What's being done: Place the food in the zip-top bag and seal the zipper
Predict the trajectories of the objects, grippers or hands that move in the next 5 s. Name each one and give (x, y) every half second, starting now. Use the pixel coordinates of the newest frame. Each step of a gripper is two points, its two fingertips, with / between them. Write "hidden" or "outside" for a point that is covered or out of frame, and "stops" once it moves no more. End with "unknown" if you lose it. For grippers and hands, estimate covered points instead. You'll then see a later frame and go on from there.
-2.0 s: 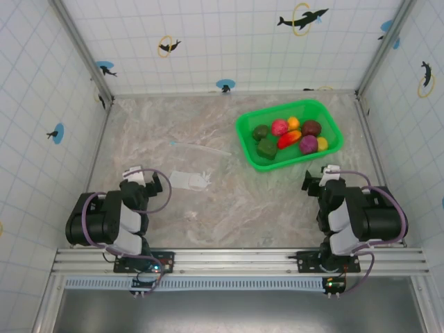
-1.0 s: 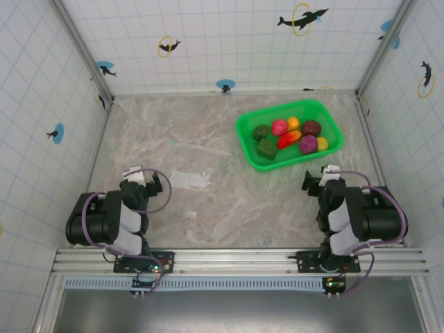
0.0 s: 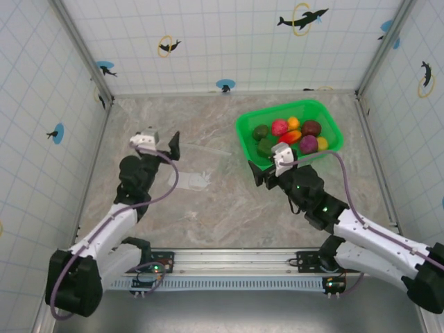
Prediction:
robot's left gripper: (151, 128)/(177, 133) (175, 98)/(200, 88) (187, 149)/(202, 131) (192, 156)/(202, 141) (191, 158)/(199, 145) (192, 156)/(195, 153) (192, 159)/(200, 155) (195, 163)/(202, 156) (196, 160)/(204, 152) (199, 156)/(203, 151) (199, 155)/(200, 155)
robot's right gripper: (251, 160)/(275, 146) (284, 140)/(312, 142) (287, 160)/(316, 162) (288, 161)/(315, 163) (288, 168)/(314, 170) (284, 164)/(299, 164) (274, 158)/(284, 157) (274, 159)/(284, 158) (276, 167)/(287, 167) (276, 167)/(287, 168) (274, 167)/(284, 167)

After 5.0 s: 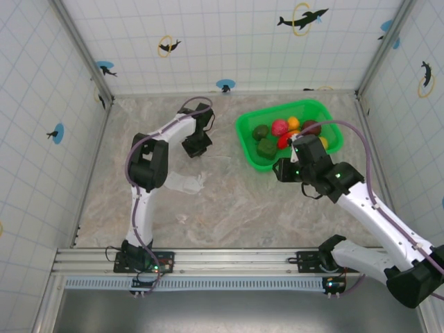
clear zip-top bag: (187, 186) (193, 180) (198, 175) (204, 170) (209, 170) (205, 169) (191, 165) (195, 165) (199, 165) (195, 163) (186, 160)
green plastic basket: (289, 135) (289, 135) (289, 135) (289, 135) (289, 135) (289, 135) (290, 137) (293, 152) (296, 166) (292, 175) (284, 179)
dark maroon round fruit: (311, 129) (311, 129) (311, 129) (311, 129) (311, 129) (311, 129) (312, 132) (315, 144) (319, 157) (316, 165) (310, 171)
green bell pepper: (266, 148) hidden hidden hidden (266, 148) (266, 148) (267, 152) (271, 168) (274, 184) (271, 193) (265, 195)
purple cabbage: hidden hidden hidden (308, 144) (308, 144) (308, 144) hidden hidden hidden hidden (304, 191)
red-orange elongated mango: (289, 139) (289, 139) (289, 139) (289, 139) (289, 139) (289, 139) hidden hidden hidden hidden (288, 186)
dark green avocado: (260, 132) (260, 132) (260, 132) (260, 132) (260, 132) (260, 132) (261, 135) (262, 149) (264, 163) hidden hidden
small orange fruit: (293, 123) (293, 123) (293, 123) (293, 123) (293, 123) (293, 123) hidden hidden (298, 156) (296, 159) (292, 163)
yellow lemon: (321, 144) (321, 144) (321, 144) (321, 144) (321, 144) (321, 144) hidden hidden (333, 176) hidden hidden
robot's left gripper: (199, 155)/(200, 155) (215, 146)/(215, 146) (226, 161)/(226, 161) (223, 161)/(223, 161) (212, 157)/(212, 157) (209, 159)/(209, 159) (205, 155)/(205, 155) (210, 157)/(210, 157) (219, 155)/(219, 155) (214, 157)/(214, 157) (197, 150)/(197, 150)
robot's right gripper: (274, 167)/(284, 167) (259, 163)/(269, 162) (235, 165)/(248, 163) (241, 167)/(248, 167) (254, 166)/(262, 166) (250, 153)/(265, 154) (291, 143)/(298, 145) (299, 155)/(299, 155) (289, 191)/(289, 191) (273, 196)/(277, 196) (235, 196)/(241, 195)

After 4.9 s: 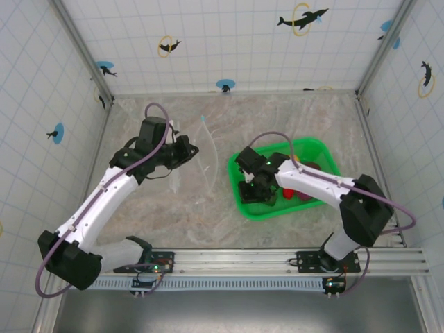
clear zip-top bag: (186, 160) (186, 160) (185, 160) (185, 163) (184, 164) (188, 161) (203, 159) (212, 155) (219, 151) (216, 141) (216, 151)
green plastic basket: (285, 178) (281, 180) (277, 181) stops
dark maroon round fruit: (311, 171) (307, 174) (303, 178) (303, 178) (301, 175) (299, 170) (262, 134) (241, 133) (232, 142) (212, 152) (205, 184)
green bell pepper: (266, 195) (260, 195) (254, 196) stops
purple cabbage: (305, 190) (300, 193) (296, 196) stops
red-orange elongated mango: (289, 186) (284, 187) (280, 188) stops
small orange fruit: (293, 162) (289, 164) (286, 166) (285, 166) (283, 165) (284, 166) (288, 167) stops
robot's left gripper: (198, 150)/(198, 150) (196, 149)/(196, 149) (196, 150)/(196, 150) (197, 153)/(197, 153) (198, 154)/(198, 154) (200, 149)/(200, 149) (213, 145)/(213, 145) (217, 145)/(217, 145) (217, 134)/(217, 134) (213, 126)/(213, 126) (204, 128)/(204, 128)
robot's right gripper: (243, 202)/(248, 201) (253, 164)/(270, 164) (292, 171)/(314, 173) (295, 173)/(314, 176) (291, 170)/(311, 173) (291, 166)/(307, 170) (259, 131)/(274, 134) (213, 131)/(226, 130) (227, 141)/(241, 140) (212, 129)/(234, 125) (222, 143)/(228, 141)

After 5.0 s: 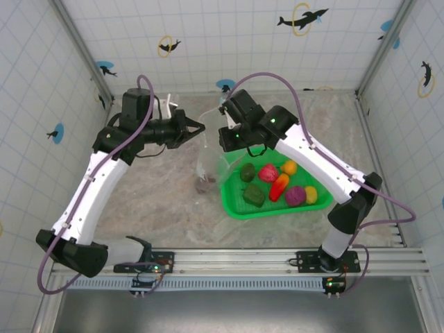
clear zip-top bag: (216, 151) (212, 150) (207, 149) (207, 148) (204, 150) (203, 149) (204, 148) (206, 148) (210, 148) (214, 146) (212, 144)
dark maroon round fruit: (205, 184) (202, 183) (198, 182) (201, 181) (198, 182) (198, 182) (198, 181) (198, 182) (200, 182) (201, 170) (203, 173)
green bell pepper: (254, 196) (254, 196) (254, 196) (254, 196) (254, 196) (253, 192) (248, 144) (212, 119) (223, 123) (205, 166) (205, 171)
dark green avocado: (248, 173) (248, 173) (248, 173) (248, 173) (248, 173) (247, 173) (239, 172) stops
robot's left gripper: (205, 128)/(205, 128) (197, 129)/(197, 129) (201, 134)/(201, 134) (202, 135)/(202, 135) (198, 143)/(198, 143) (198, 142)/(198, 142) (201, 136)/(201, 136) (205, 135)/(205, 135) (205, 132)/(205, 132) (205, 125)/(205, 125) (203, 126)/(203, 126)
robot's right gripper: (221, 143)/(228, 141) (229, 139)/(246, 134) (223, 120)/(237, 119) (253, 176)/(269, 173) (245, 198)/(265, 190) (247, 197)/(258, 193) (240, 153)/(253, 150) (206, 128)/(218, 126) (215, 130)/(228, 129) (208, 143)/(230, 138) (215, 126)/(234, 123)

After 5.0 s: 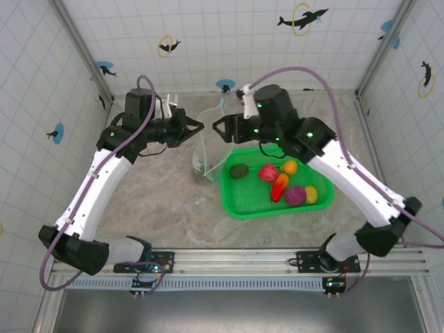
purple cabbage: (295, 196) (295, 196) (295, 196) (294, 196) (293, 195) hidden (223, 123) (217, 132) (208, 143) (201, 153) (201, 153)
robot's left gripper: (203, 126)/(203, 126) (203, 126)/(203, 126) (203, 125)/(203, 125) (203, 125)/(203, 125) (203, 125)/(203, 125) (206, 124)/(206, 124) (212, 123)/(212, 123) (212, 123)/(212, 123) (211, 123)/(211, 123) (208, 126)/(208, 126) (207, 127)/(207, 127)
robot's right gripper: (214, 127)/(233, 123) (267, 146)/(285, 149) (283, 189)/(303, 189) (284, 194)/(305, 196) (284, 195)/(302, 195) (280, 164)/(298, 165) (223, 125)/(240, 121) (218, 132)/(238, 128) (218, 131)/(239, 126) (260, 144)/(278, 144) (258, 172)/(277, 170)

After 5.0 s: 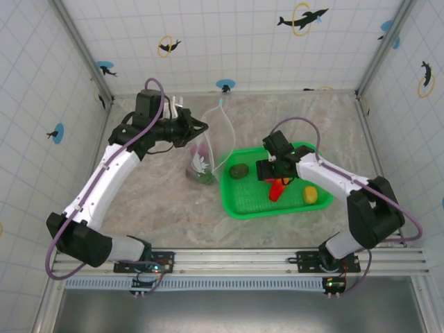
pinkish-red round fruit: (268, 173) hidden (265, 153) (248, 154) (219, 155) (205, 156) stops
red-orange elongated mango: (278, 187) (279, 188) (279, 188) (279, 188) (279, 188) (279, 188) (279, 188) (279, 188) (279, 187) (282, 185) (246, 114)
robot's right gripper: (258, 173)/(277, 171) (258, 177)/(274, 175) (260, 167)/(273, 164) (246, 139)/(260, 135) (220, 139)/(236, 134) (219, 135)/(238, 129) (277, 141)/(293, 146) (278, 180)/(292, 191) (276, 184)/(289, 195) (278, 179)/(286, 185) (242, 112)/(251, 114)

